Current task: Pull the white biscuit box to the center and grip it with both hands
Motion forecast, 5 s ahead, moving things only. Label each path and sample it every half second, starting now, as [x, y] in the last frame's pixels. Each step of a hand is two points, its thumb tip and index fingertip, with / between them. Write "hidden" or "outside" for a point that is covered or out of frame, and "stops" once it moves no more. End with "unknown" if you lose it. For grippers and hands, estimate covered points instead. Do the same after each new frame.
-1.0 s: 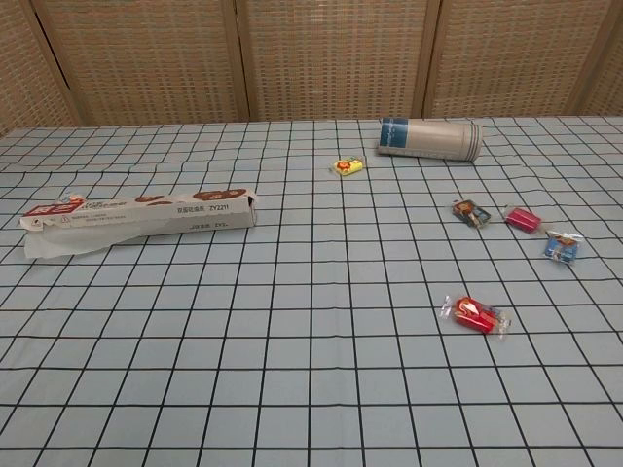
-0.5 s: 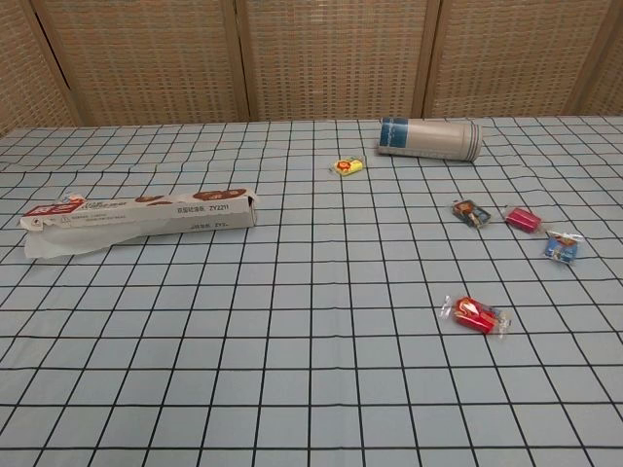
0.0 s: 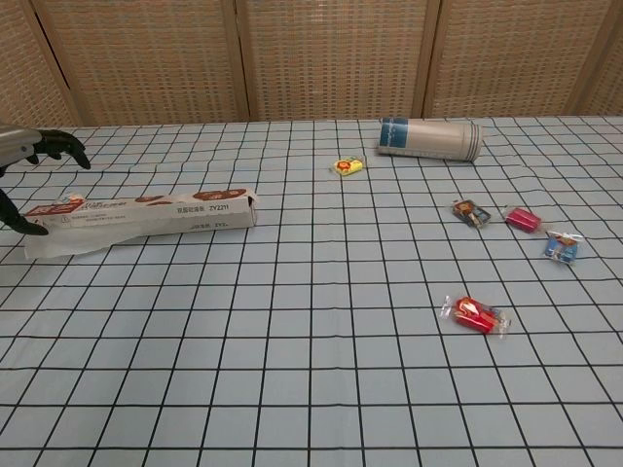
long white box: [139, 216] [139, 216] [139, 218] [145, 205] [198, 177] [310, 165] [420, 166] [450, 153] [455, 149] [465, 159] [473, 173]
left robot hand: [47, 233]/[89, 167] [88, 238]/[119, 192] [97, 241]/[118, 200] [109, 231]/[122, 192] [158, 208]/[169, 165] [258, 201]/[269, 154] [356, 204]/[366, 154] [378, 193]/[387, 139] [375, 188]/[389, 124] [321, 175]/[344, 74] [163, 115]/[148, 3]
right robot hand: outside outside outside outside outside outside [611, 169]/[527, 66] [552, 198]/[481, 100] [519, 182]/[485, 112] [525, 175]/[496, 125] [538, 188]/[510, 138]

